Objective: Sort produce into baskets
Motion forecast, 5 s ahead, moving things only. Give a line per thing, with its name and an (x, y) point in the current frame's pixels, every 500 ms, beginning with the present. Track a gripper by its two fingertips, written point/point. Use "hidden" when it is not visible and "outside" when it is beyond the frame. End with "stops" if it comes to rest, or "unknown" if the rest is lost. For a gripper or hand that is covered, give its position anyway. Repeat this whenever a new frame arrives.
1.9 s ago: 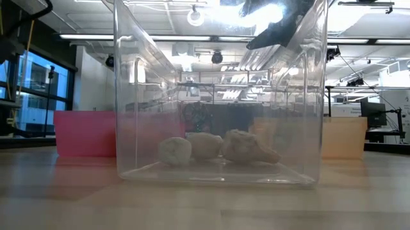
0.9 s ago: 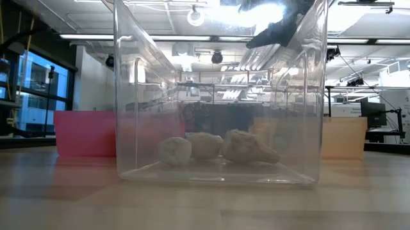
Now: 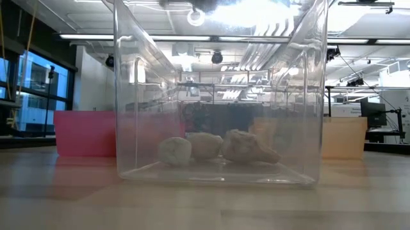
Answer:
dark round produce: hidden hidden (285, 125) (305, 132) (329, 141) (334, 141) stops
robot's left gripper: outside (246, 75)/(261, 61) (275, 97)/(293, 76) (221, 60)/(231, 37) (134, 101)/(151, 98) (120, 119)/(134, 120) (113, 136)/(126, 138) (121, 135)/(130, 137) (175, 63)/(181, 53) (258, 76)/(266, 62) (274, 90)/(285, 77)
robot's right gripper: outside outside outside outside (267, 11)/(282, 21) (257, 25)/(272, 35) (249, 37)/(264, 46) (252, 41)/(267, 49) (277, 22)/(289, 31) (281, 19)/(294, 28) (280, 20)/(294, 29)

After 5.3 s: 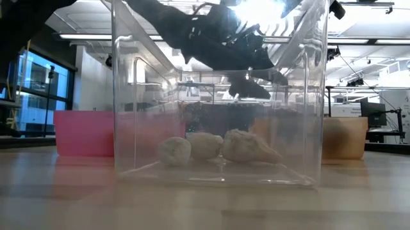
robot's left gripper: (274, 97)/(287, 82) (232, 64)/(239, 49) (177, 74)/(184, 58) (167, 70)/(172, 55) (163, 72)/(169, 59) (161, 73)/(167, 61) (162, 72)/(167, 61) (161, 73)/(168, 61) (165, 68)/(168, 51) (157, 27)/(158, 10) (162, 19)/outside
robot's right gripper: (280, 19)/(294, 29) (293, 45)/(311, 51) (317, 111)/(338, 113) (310, 116)/(329, 120) (305, 112)/(329, 118) (299, 115)/(326, 123) (319, 122)/(347, 127) (319, 136)/(347, 135) (325, 139)/(346, 135) (284, 91)/(303, 94) (282, 86)/(305, 90)

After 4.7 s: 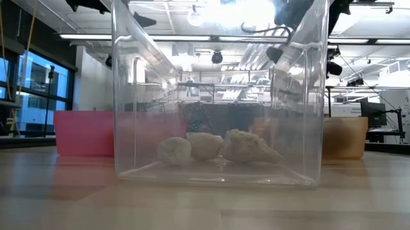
dark round produce: (332, 141) (332, 141) (333, 141) (335, 142) (336, 143) (340, 144) stops
robot's left gripper: (156, 23)/(155, 1) (170, 15)/outside (171, 13)/outside outside outside (124, 33)/outside (114, 52)/(110, 18) (114, 60)/(112, 29) stops
robot's right gripper: (278, 89)/(299, 94) (298, 91)/(321, 90) (292, 96)/(312, 96) (287, 99)/(311, 102) (260, 66)/(282, 79) (278, 70)/(296, 84) (327, 68)/(335, 80) (309, 66)/(311, 83) (307, 78)/(307, 80) (318, 73)/(317, 73) (324, 95)/(324, 95)

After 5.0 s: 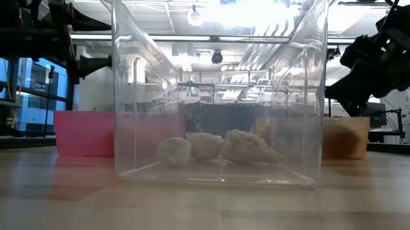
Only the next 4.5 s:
robot's right gripper: (324, 96)/(324, 96) (327, 48)/(327, 48) (327, 56)/(327, 56) stops

